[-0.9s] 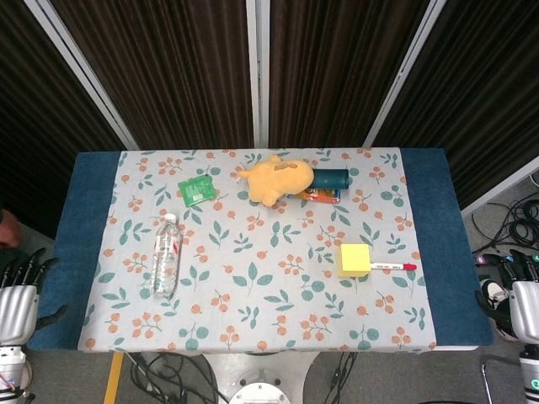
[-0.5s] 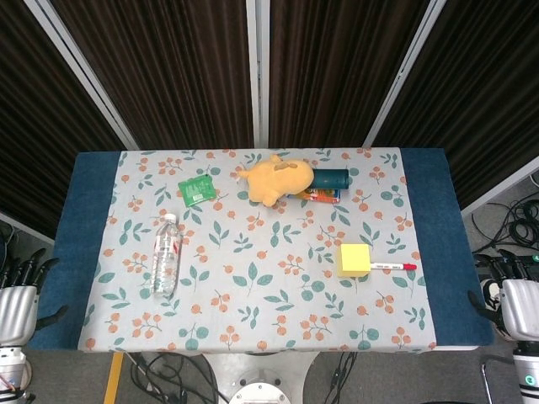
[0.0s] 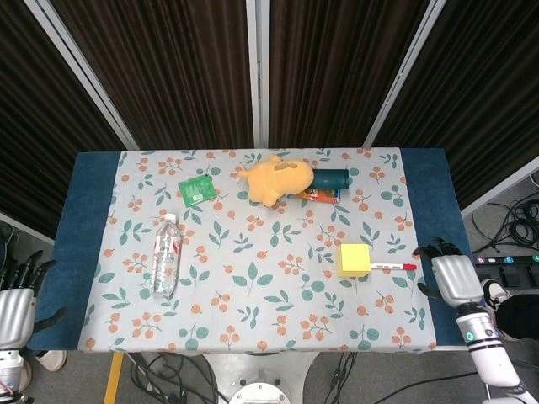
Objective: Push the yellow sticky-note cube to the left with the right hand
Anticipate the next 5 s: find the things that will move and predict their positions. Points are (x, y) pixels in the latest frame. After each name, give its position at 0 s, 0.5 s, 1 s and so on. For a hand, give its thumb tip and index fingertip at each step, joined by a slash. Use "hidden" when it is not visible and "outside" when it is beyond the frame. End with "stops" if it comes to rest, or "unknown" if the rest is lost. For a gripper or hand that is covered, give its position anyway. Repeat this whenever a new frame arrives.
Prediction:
yellow sticky-note cube: (353, 260) (353, 260) (353, 260) (354, 260) (353, 260) (338, 260) (303, 257) (286, 254) (275, 251) (250, 254) (243, 259)
white marker with red cap: (393, 266) (393, 266) (393, 266) (392, 270) (391, 266) (376, 264) (340, 261) (323, 257) (312, 249) (293, 247) (313, 248)
right robot hand: (419, 284)/(414, 253) (395, 272)/(391, 255) (392, 272)/(389, 258) (396, 274)/(393, 263) (394, 271)/(393, 261) (379, 268)/(379, 259) (345, 265)/(343, 256) (329, 261)/(327, 252) (319, 254)/(316, 244) (300, 252)/(296, 240) (321, 253)/(316, 242)

